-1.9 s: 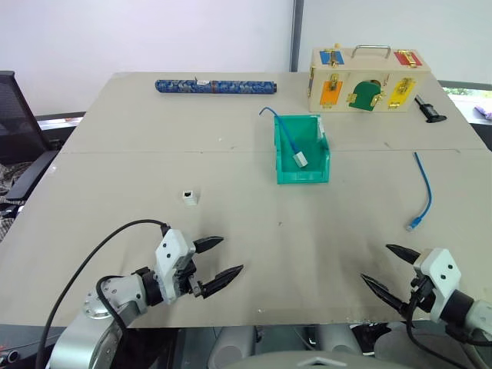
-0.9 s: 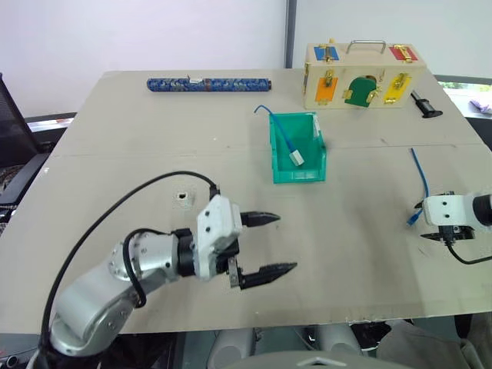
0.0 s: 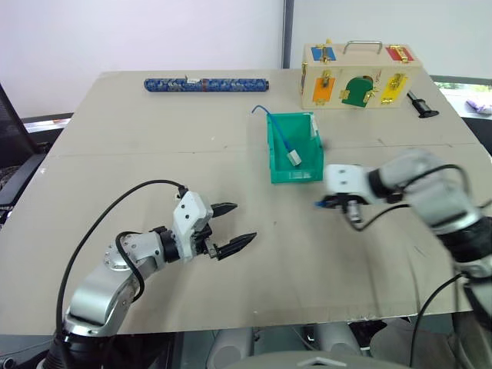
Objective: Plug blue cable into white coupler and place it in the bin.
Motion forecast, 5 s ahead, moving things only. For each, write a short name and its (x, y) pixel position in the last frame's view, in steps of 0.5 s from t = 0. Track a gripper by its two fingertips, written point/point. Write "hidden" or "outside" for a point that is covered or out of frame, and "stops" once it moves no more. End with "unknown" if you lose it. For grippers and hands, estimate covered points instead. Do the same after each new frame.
blue network cable: (356, 186) (344, 189) (332, 193) (329, 192) (343, 181) (357, 171) (358, 166) (359, 162) (360, 158) (358, 158) (364, 159)
left gripper: (238, 205)/(257, 233) (255, 204)/(271, 229) (273, 203)/(285, 225) (286, 203)/(292, 215) (293, 195)/(298, 205) (301, 188)/(303, 195) (265, 185)/(272, 197) (219, 182)/(232, 198) (174, 179)/(192, 198) (174, 184)/(188, 205) (196, 191)/(202, 205)
right gripper: (324, 199)/(322, 205) (343, 204)/(334, 222) (363, 210)/(346, 239) (370, 212)/(347, 245) (339, 199)/(327, 218) (308, 187)/(306, 192) (307, 185)/(305, 190) (308, 184)/(306, 188) (310, 182)/(307, 187) (307, 183)/(305, 188) (312, 186)/(309, 190)

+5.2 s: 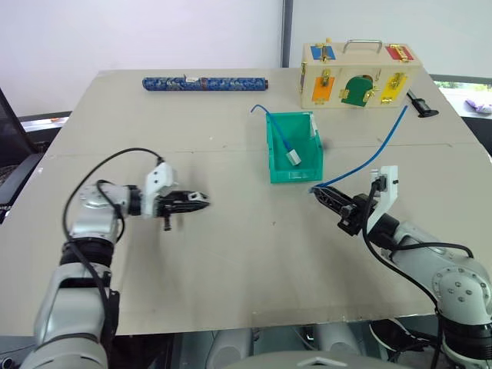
blue network cable: (367, 158) (354, 135) (310, 150) (296, 151) (300, 151) (293, 155) (282, 160) (276, 139) (271, 118) (271, 119) (270, 124)
white coupler: (196, 198) (288, 212) (291, 215) (294, 217) (294, 217) (292, 218) (292, 221) (301, 178) (309, 136) (309, 139) (304, 151)
left gripper: (208, 196)/(210, 204) (297, 211)/(299, 222) (297, 216)/(300, 227) (298, 218)/(302, 228) (299, 218)/(302, 228) (298, 219)/(301, 228) (298, 221)/(301, 230) (306, 177)/(308, 184) (315, 133)/(316, 138) (291, 141)/(297, 150) (238, 178)/(254, 194)
right gripper: (314, 187)/(312, 191) (309, 187)/(306, 191) (297, 204)/(294, 211) (295, 207)/(292, 214) (297, 206)/(294, 213) (294, 208)/(291, 215) (297, 206)/(291, 220) (341, 204)/(324, 220) (385, 201)/(357, 220) (388, 199)/(360, 218) (389, 192)/(364, 214)

